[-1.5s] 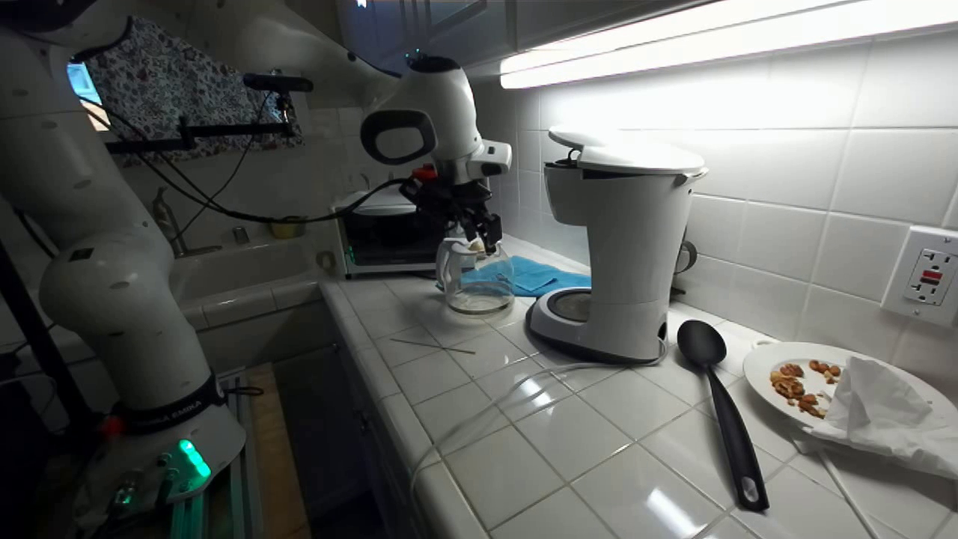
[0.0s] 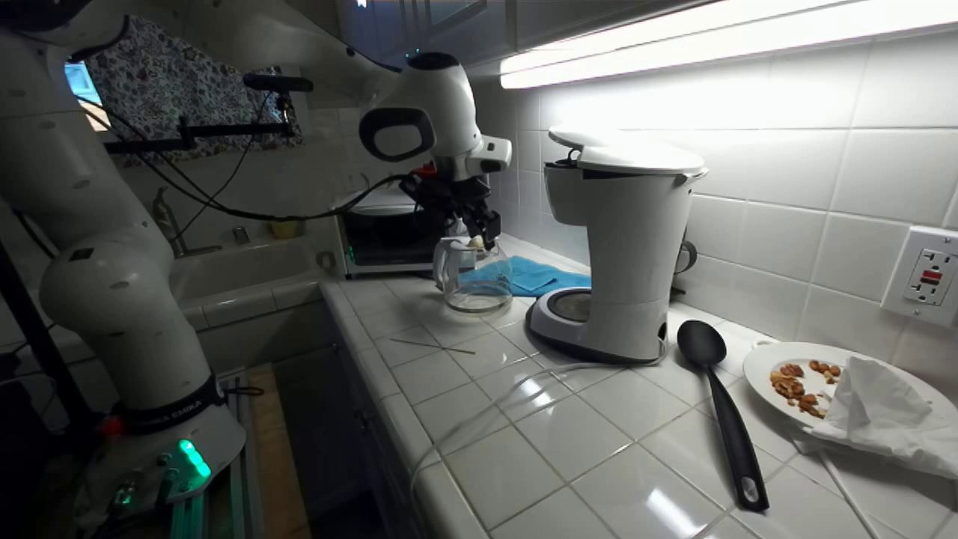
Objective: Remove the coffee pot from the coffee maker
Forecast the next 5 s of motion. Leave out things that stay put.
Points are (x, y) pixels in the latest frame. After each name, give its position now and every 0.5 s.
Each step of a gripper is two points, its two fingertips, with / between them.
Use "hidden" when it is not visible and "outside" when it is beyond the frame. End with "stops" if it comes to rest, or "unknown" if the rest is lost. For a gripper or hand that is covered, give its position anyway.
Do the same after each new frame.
glass coffee pot with white hinged lid: (474, 274) (472, 272) (469, 269) (465, 269) (463, 269) (461, 268) (461, 265) stops
gripper: (489, 248)/(475, 237) (490, 243)/(475, 232) (484, 239)/(471, 227) (475, 236)/(462, 222) (471, 236)/(459, 222) (472, 228)/(459, 215) (467, 214)/(453, 202) (457, 202)/(442, 191) (450, 199)/(435, 189) (444, 198)/(429, 188) (445, 196)/(428, 185)

